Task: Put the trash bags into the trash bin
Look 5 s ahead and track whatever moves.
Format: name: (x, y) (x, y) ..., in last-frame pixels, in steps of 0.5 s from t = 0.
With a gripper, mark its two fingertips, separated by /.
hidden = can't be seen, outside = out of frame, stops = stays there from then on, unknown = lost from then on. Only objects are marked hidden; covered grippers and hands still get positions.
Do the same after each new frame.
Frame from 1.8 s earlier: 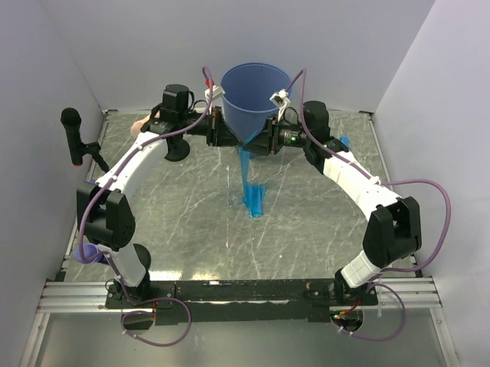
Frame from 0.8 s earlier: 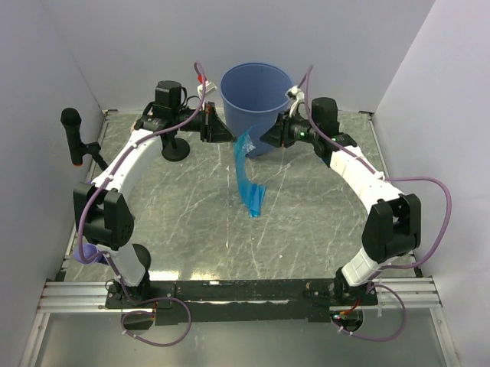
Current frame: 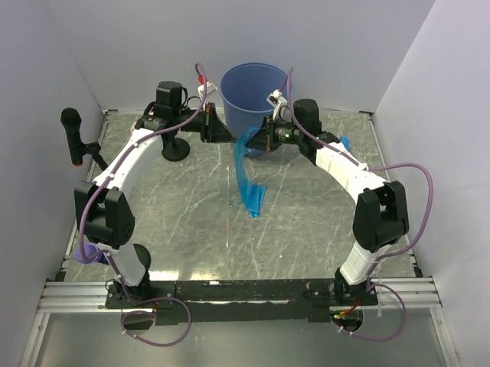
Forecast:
unfolded blue trash bag: (247, 174) (250, 163) (260, 162) (261, 162) (262, 159) (260, 155) (256, 155) (252, 157) (247, 161) stops
robot's left gripper: (236, 139)/(236, 139) (227, 129)/(227, 129) (243, 122)/(249, 138) (256, 129)/(256, 129) (248, 136)/(248, 136) (246, 127)/(246, 127) (246, 121)/(246, 121) (244, 130)/(244, 130) (240, 131)/(240, 131) (233, 130)/(233, 130) (225, 129)/(224, 131)
robot's right gripper: (247, 144)/(247, 144) (269, 141)/(269, 141) (268, 141)/(268, 141) (271, 141)/(271, 141) (293, 123)/(293, 123) (289, 117)/(301, 110) (274, 130)/(277, 126) (249, 136)/(259, 122) (238, 134)/(240, 127) (241, 134)/(241, 134) (245, 134)/(245, 134)

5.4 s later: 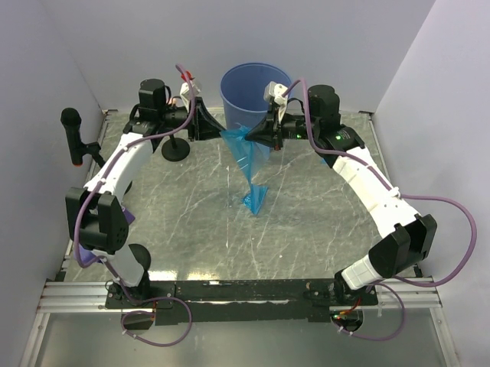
unfolded blue trash bag: (248, 162) (250, 164) (252, 166) (253, 166) (254, 165) (254, 165) (254, 173) (255, 189) (258, 203) stops
robot's left gripper: (227, 133)/(227, 134) (244, 137)/(243, 141) (246, 136)/(244, 140) (248, 134)/(247, 138) (236, 134)/(234, 138) (238, 133)/(235, 136) (243, 135)/(242, 135) (244, 136)/(244, 136) (229, 138)/(230, 139) (215, 182)/(219, 182) (207, 182)/(212, 181)
robot's right gripper: (245, 136)/(245, 136) (245, 136)/(245, 136) (244, 132)/(244, 132) (247, 134)/(247, 134) (252, 136)/(252, 136) (252, 140)/(252, 140) (250, 142)/(250, 142) (246, 143)/(252, 128) (261, 173)/(263, 167) (254, 217)/(253, 207) (250, 224)/(256, 203)

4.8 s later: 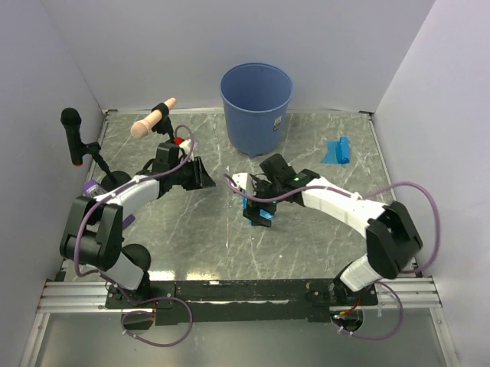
unfolded blue trash bag: (257, 205) (257, 207) (251, 194) (241, 157) (250, 153) (250, 147) (245, 139) (242, 141) (242, 140) (244, 140) (238, 135)
robot's left gripper: (209, 185)/(214, 184) (206, 181)/(212, 180) (217, 173)/(224, 175) (228, 115)/(237, 123) (239, 129)/(239, 129) (236, 118)/(236, 118) (234, 111)/(234, 111) (233, 114)/(233, 114) (230, 115)/(230, 115) (226, 113)/(226, 113) (215, 106)/(215, 106)
robot's right gripper: (253, 224)/(255, 201) (252, 211)/(254, 206) (251, 175)/(251, 175) (244, 125)/(244, 125) (260, 117)/(260, 117) (267, 104)/(279, 90) (249, 133)/(254, 119) (231, 123)/(239, 109) (233, 110)/(233, 110) (242, 119)/(242, 119) (251, 136)/(251, 136)

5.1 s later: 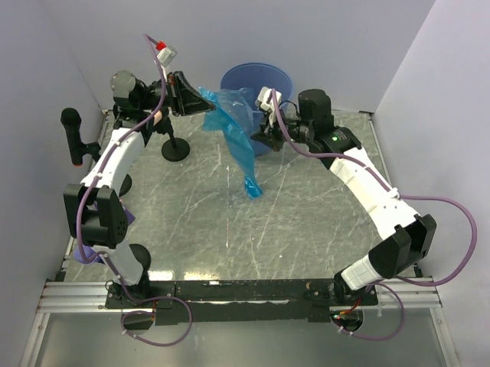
unfolded blue trash bag: (235, 133) (237, 137) (239, 141) (245, 147) (246, 149) (236, 143) (240, 147) (244, 153) (239, 152) (234, 152) (233, 152)
robot's left gripper: (215, 106)/(215, 106) (222, 112)/(222, 112) (222, 113)/(222, 113) (223, 116)/(223, 116) (223, 117)/(223, 117) (218, 114)/(218, 114) (222, 117)/(222, 117) (221, 119)/(221, 119) (222, 120)/(222, 120) (222, 119)/(222, 119) (218, 119)/(218, 119)
robot's right gripper: (251, 137)/(251, 136) (229, 127)/(235, 109) (229, 123)/(229, 123) (237, 129)/(237, 129) (238, 131)/(238, 131) (237, 136)/(242, 120) (221, 120)/(222, 119) (236, 127)/(236, 126) (222, 132)/(226, 117) (223, 120)/(223, 120) (238, 121)/(238, 121)

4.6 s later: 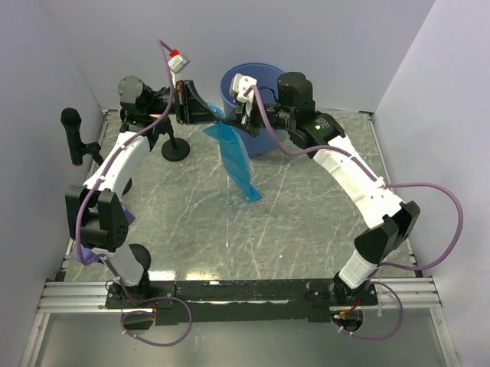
robot's right gripper: (224, 120)/(224, 120) (238, 122)/(238, 122) (221, 122)/(223, 115) (224, 118)/(224, 118) (229, 128)/(233, 116) (223, 116)/(223, 116) (224, 130)/(229, 116) (220, 120)/(220, 120) (242, 120)/(242, 120) (222, 135)/(225, 119) (217, 126)/(219, 118)

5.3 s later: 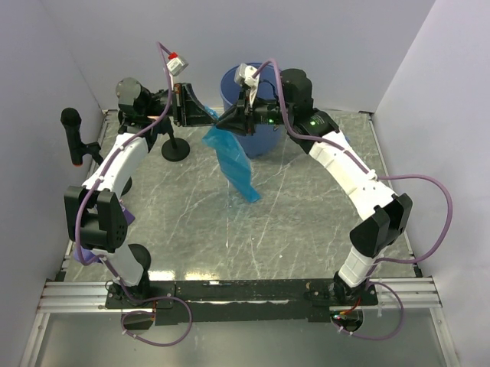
unfolded blue trash bag: (231, 154) (232, 154) (232, 154) (232, 157) (242, 153) (238, 155) (234, 156) (233, 154) (238, 155) (237, 156) (237, 160)
robot's left gripper: (219, 122)/(219, 122) (218, 122)/(218, 122) (218, 122)/(218, 122) (217, 121)/(217, 121) (221, 121)/(221, 121) (220, 123)/(220, 123) (223, 115)/(223, 115) (220, 112)/(220, 112) (216, 113)/(217, 114) (220, 120)/(220, 123) (236, 124)/(236, 132)
robot's right gripper: (216, 125)/(217, 121) (220, 122)/(220, 122) (225, 125)/(229, 113) (217, 124)/(217, 124) (229, 120)/(229, 120) (240, 110)/(240, 110) (223, 135)/(228, 119) (214, 131)/(224, 111) (220, 127)/(220, 127) (230, 134)/(230, 134) (228, 133)/(228, 133)

